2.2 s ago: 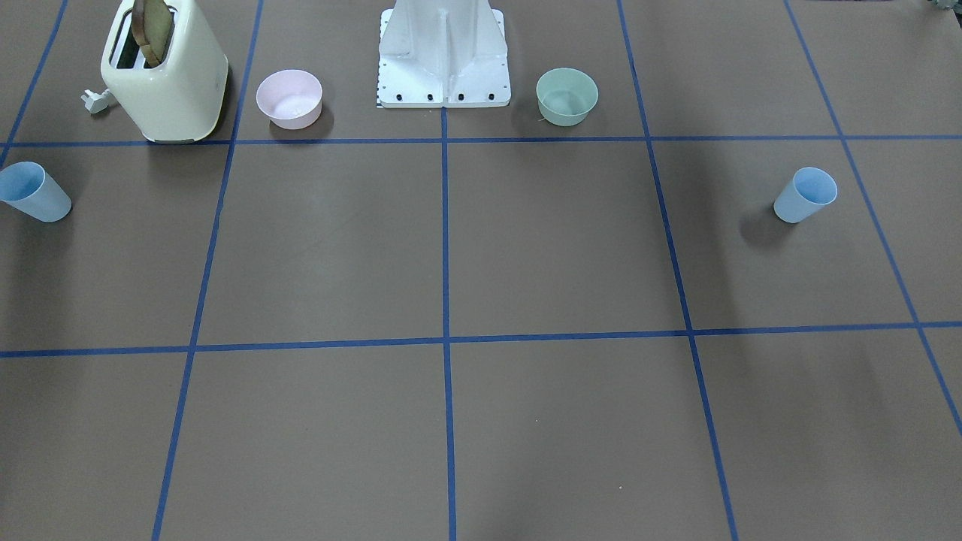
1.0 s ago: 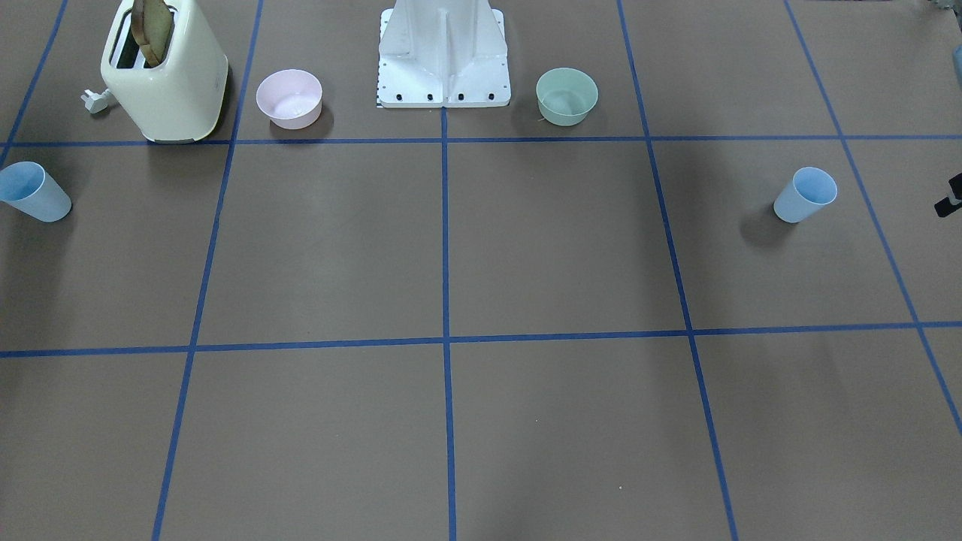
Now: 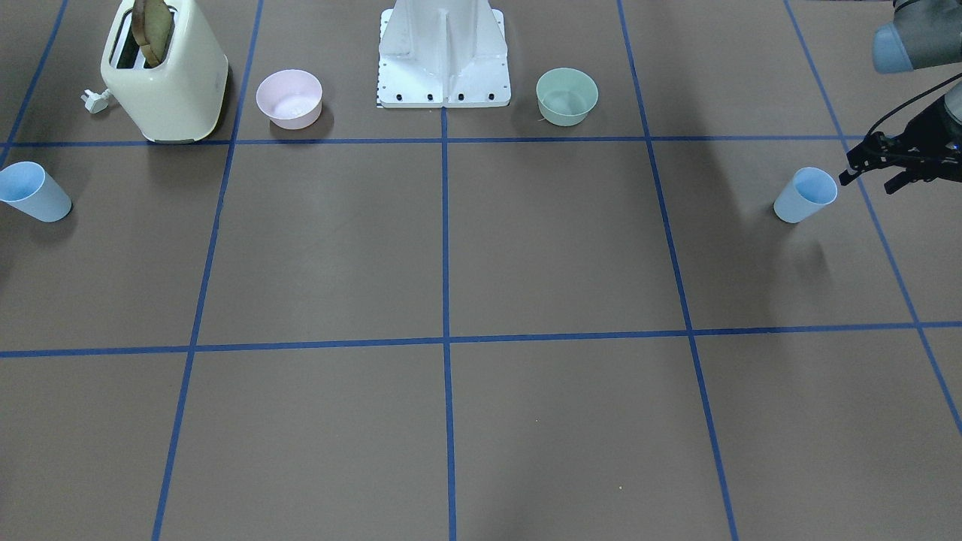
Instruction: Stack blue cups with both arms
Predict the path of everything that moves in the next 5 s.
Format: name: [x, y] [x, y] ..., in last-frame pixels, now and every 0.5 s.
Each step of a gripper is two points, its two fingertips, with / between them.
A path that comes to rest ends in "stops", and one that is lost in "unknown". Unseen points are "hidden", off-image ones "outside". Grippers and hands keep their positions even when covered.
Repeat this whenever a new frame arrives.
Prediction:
light blue cup: [804, 195] [804, 195] [799, 193] [782, 187] [757, 182] [673, 182] [588, 182] [533, 186] [495, 193] [469, 202] [459, 212]
light blue cup: [35, 191] [35, 191] [35, 191] [35, 191] [35, 191] [35, 191] [35, 191] [36, 193] [38, 196] [46, 198] [64, 198]
robot's left gripper: [886, 190]/[842, 182] [855, 187]/[817, 179] [834, 186]/[816, 182] [817, 182]/[816, 181] [790, 179]/[789, 179] [727, 180]/[725, 180] [611, 176]/[609, 176] [547, 175]/[546, 175] [510, 184]/[508, 184] [487, 192]/[486, 192] [467, 209]/[466, 210]
robot's right gripper: outside outside outside outside outside outside [15, 183]/outside [20, 192]/outside [9, 203]/[8, 204] [9, 207]/[8, 208] [6, 222]/[4, 223]

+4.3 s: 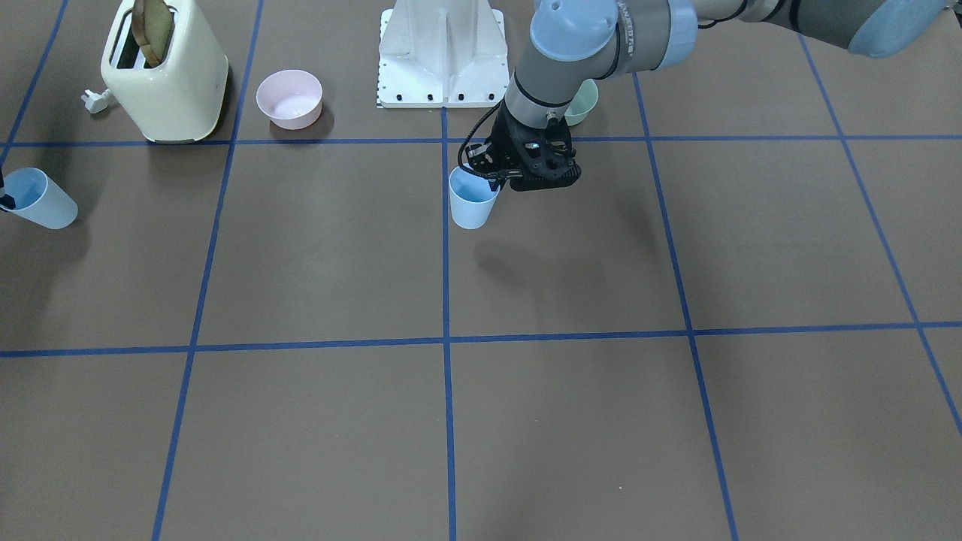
light blue cup: [473, 197] [464, 208] [454, 219] [444, 229] stops
light blue cup: [39, 198] [56, 198] [74, 198] [91, 198] [194, 196] [302, 195] [409, 193] [431, 198] [439, 199] [442, 208] [443, 220]
robot's left gripper: [495, 187]/[494, 188] [472, 201]/[471, 201] [465, 214]/[464, 214] [467, 214]/[461, 215] [488, 209]/[449, 211] [553, 205]/[501, 204] [622, 211]/[569, 209] [644, 215]/[591, 213] [645, 216]/[592, 213] [645, 216]/[593, 213] [678, 223]/[624, 220]
robot's right gripper: [11, 205]/[9, 206] [6, 219]/[4, 220] [8, 220]/[6, 221] [51, 208]/[49, 209] [175, 190]/[173, 191] [300, 196]/[298, 196] [388, 200]/[387, 201] [414, 211]/[412, 211] [419, 208]/[418, 209] [428, 205]/[407, 213] [402, 229]/[343, 247]

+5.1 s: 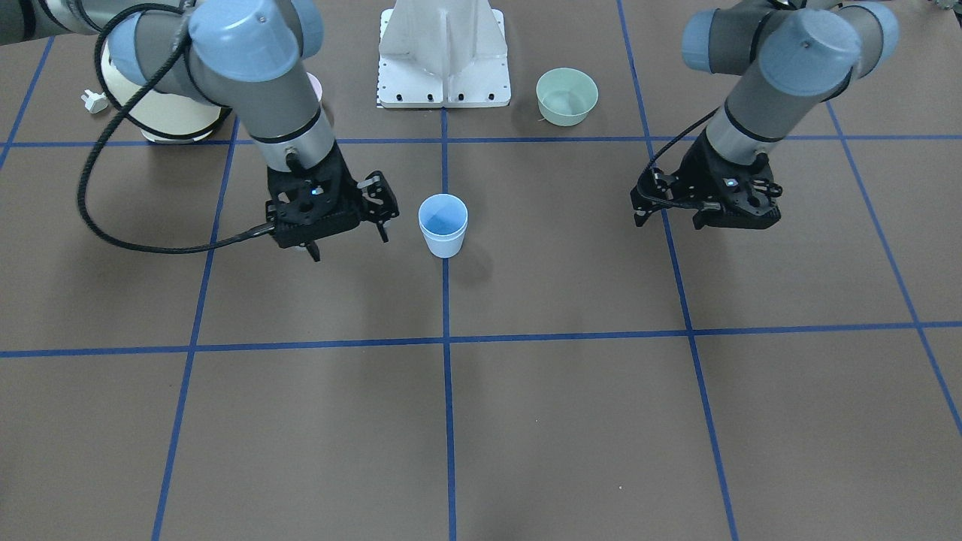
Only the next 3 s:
robot's left gripper: [695, 226]/[641, 222] [792, 237]/[734, 228] [931, 247]/[869, 234] outside/[948, 234] outside stops
robot's right gripper: [381, 243]/[319, 260] [261, 297]/[190, 307] [123, 295]/[49, 306] outside outside outside outside

